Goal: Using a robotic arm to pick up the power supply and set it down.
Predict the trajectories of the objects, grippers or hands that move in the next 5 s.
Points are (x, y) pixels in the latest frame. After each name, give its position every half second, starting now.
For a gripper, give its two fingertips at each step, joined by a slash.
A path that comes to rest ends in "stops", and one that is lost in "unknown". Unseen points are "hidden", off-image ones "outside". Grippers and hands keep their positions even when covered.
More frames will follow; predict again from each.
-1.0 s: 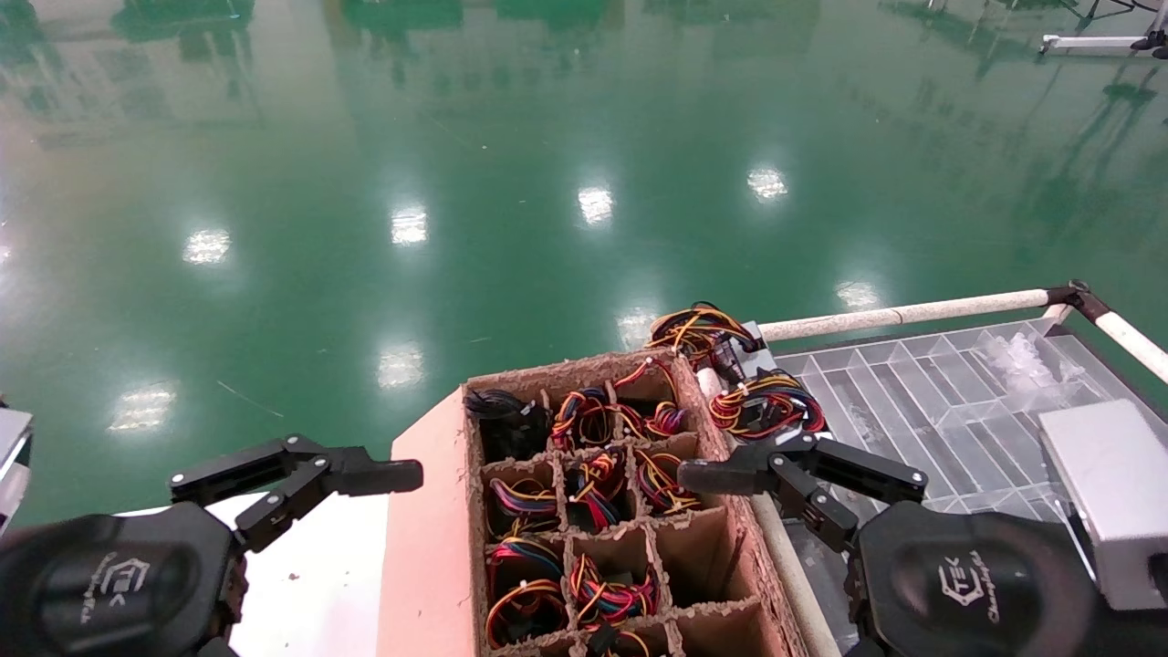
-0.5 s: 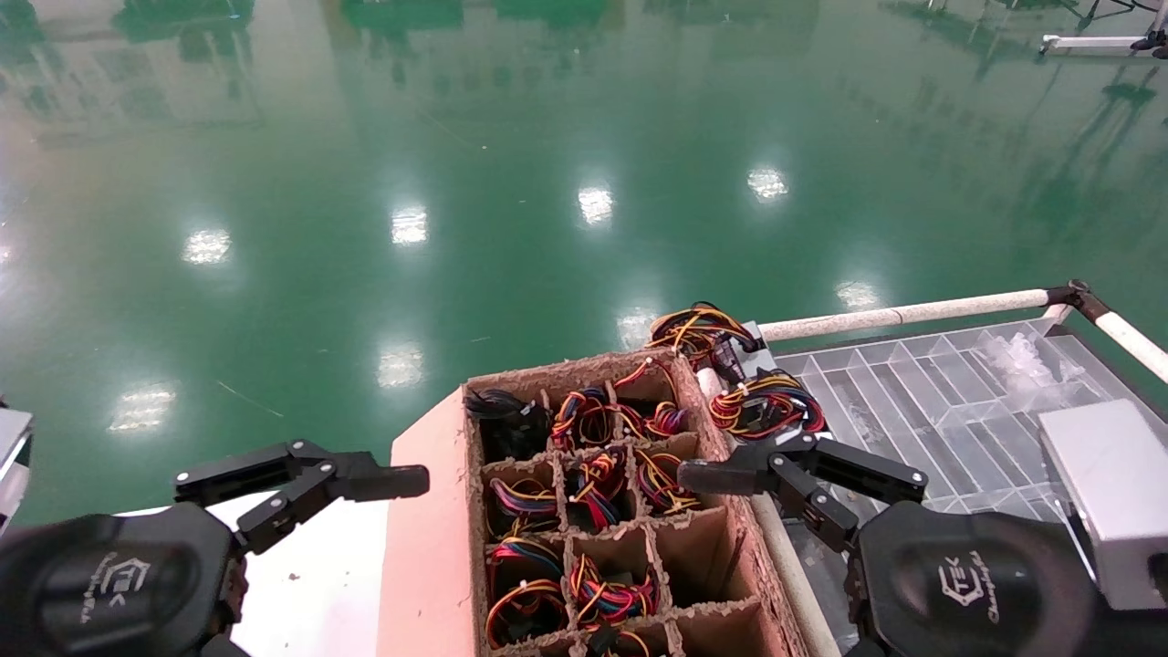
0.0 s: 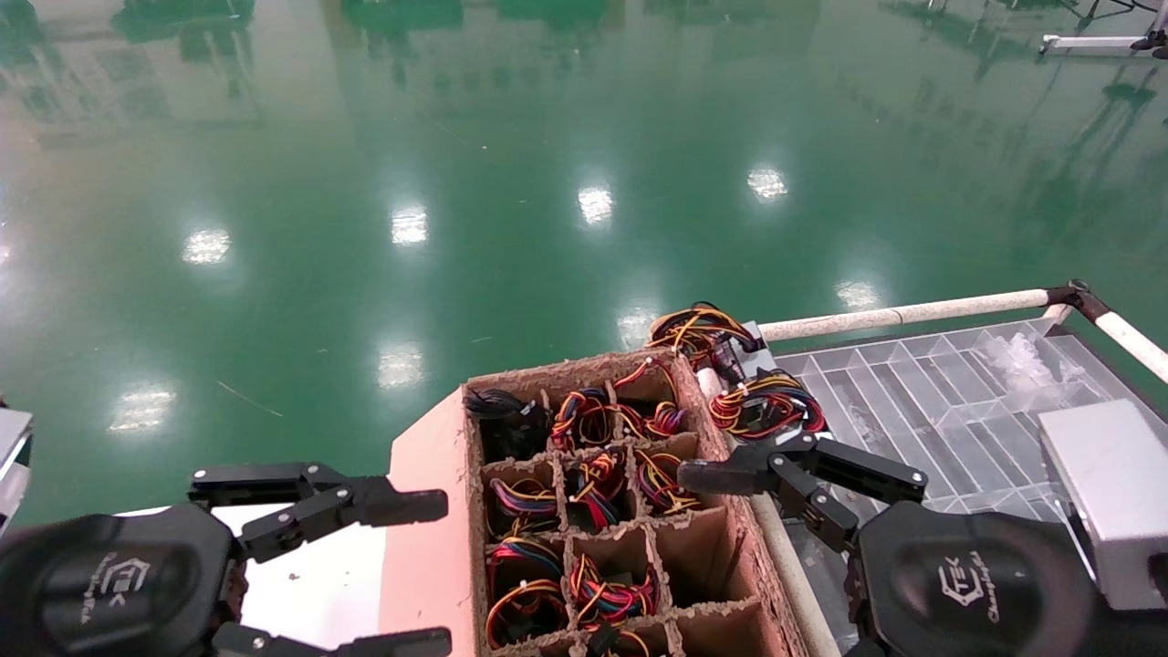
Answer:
grey power supply with coloured cables: (668, 493) (668, 493) (668, 493) (668, 493) (668, 493) (668, 493) (666, 489) (661, 465) (666, 407) (752, 347) (855, 441)
robot's left gripper: (435, 645)/(436, 498) (451, 595)/(450, 534) (453, 570)/(453, 555) (453, 568)/(453, 557) (453, 575)/(453, 551) (447, 611)/(446, 521) outside/(429, 488) outside/(419, 476) stops
robot's right gripper: outside/(690, 519) outside/(695, 522) (713, 635)/(726, 528) (693, 552)/(711, 471) (665, 519)/(683, 455) (658, 508)/(668, 474) (658, 493)/(661, 483) (656, 416)/(658, 412) (682, 300)/(684, 296) (803, 207)/(806, 202) (966, 276)/(969, 272)

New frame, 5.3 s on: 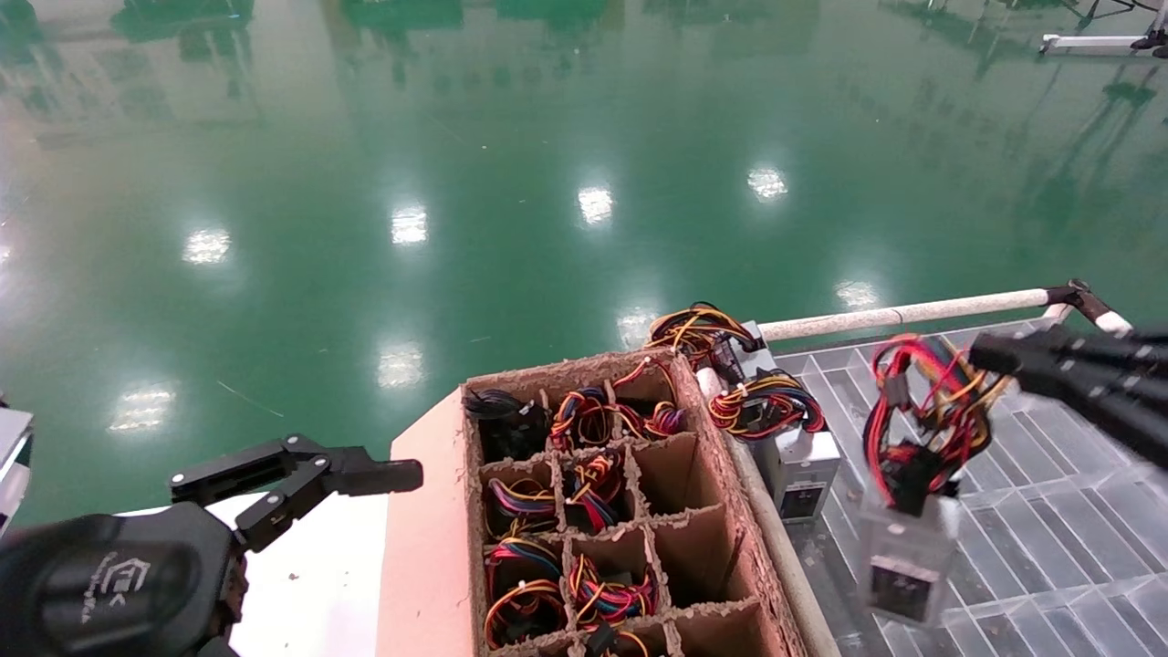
grey power supply with coloured cables: (916, 498) (868, 510) (830, 506) (821, 509) (830, 520) (840, 523) (832, 529) stops
robot's right gripper: (955, 361)/(957, 357) (883, 427)/(885, 423) (844, 420)/(846, 417) (838, 426)/(840, 423) (862, 453)/(863, 449) (869, 459)/(872, 455) (860, 466)/(870, 448) (816, 487)/(838, 435) (773, 525)/(794, 438) (731, 585)/(743, 463) outside/(697, 512)

